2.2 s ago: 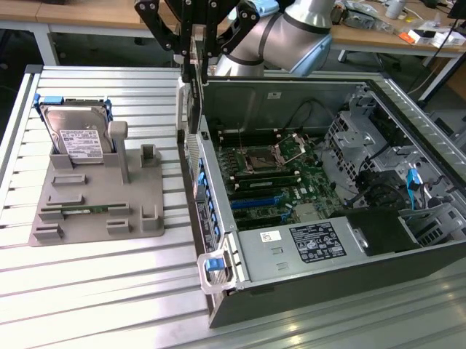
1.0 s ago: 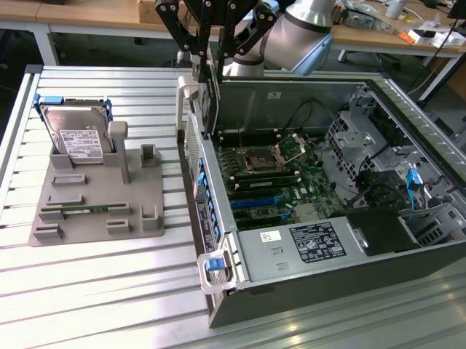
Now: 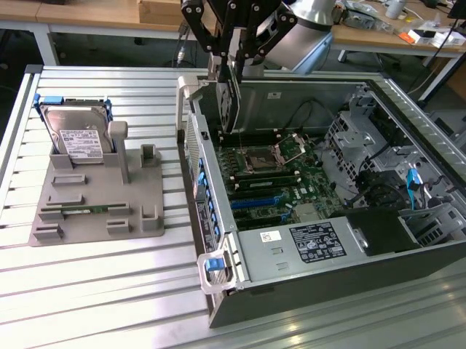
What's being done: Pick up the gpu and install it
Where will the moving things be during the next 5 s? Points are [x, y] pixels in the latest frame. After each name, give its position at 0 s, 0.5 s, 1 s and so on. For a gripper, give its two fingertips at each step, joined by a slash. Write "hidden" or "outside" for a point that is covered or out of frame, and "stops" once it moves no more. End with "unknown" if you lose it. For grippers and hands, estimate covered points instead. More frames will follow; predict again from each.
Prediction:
graphics card: [228, 92] [235, 91] [242, 90] [249, 90] [257, 90] [265, 90] [273, 90] [281, 90] [289, 91] [294, 92] [295, 96]
gripper: [235, 79]/[223, 79] [241, 80]/[230, 79] [249, 80]/[237, 79] [258, 80]/[247, 79] [264, 80]/[253, 79] [272, 80]/[261, 79] [281, 80]/[270, 79] [288, 80]/[277, 79] [299, 80]/[289, 79] [306, 80]/[296, 79] [307, 83]/[297, 83]

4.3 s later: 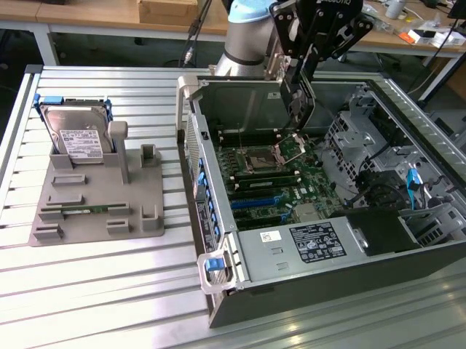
graphics card: [294, 91] [294, 95] [295, 98] [294, 103] [292, 109] [291, 115] [288, 121] [287, 127] [285, 133] [284, 138] [284, 140]
gripper: [304, 80]/[294, 79] [307, 81]/[297, 80] [306, 87]/[296, 87] [303, 95]/[294, 95] [302, 101]/[292, 101] [299, 108]/[290, 108] [298, 113]/[288, 112] [296, 118]/[286, 118] [293, 124]/[284, 124] [291, 130]/[282, 130] [291, 133]/[282, 133]

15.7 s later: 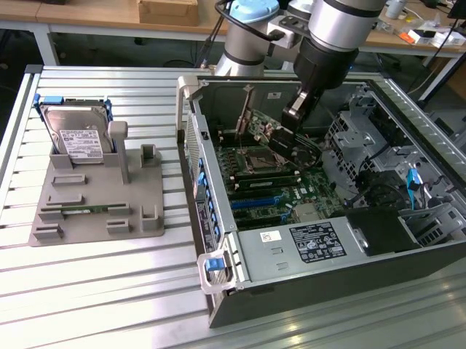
graphics card: [279, 138] [279, 138] [279, 138] [278, 139] [278, 139] [282, 140] [289, 140] [293, 140] [296, 140] stops
gripper: [292, 134]/[288, 139] [292, 134]/[288, 139] [291, 134]/[288, 139] [291, 134]/[289, 140] [292, 135]/[290, 140] [296, 135]/[295, 140] [303, 134]/[302, 140] [306, 134]/[305, 140] [309, 134]/[308, 140] stops

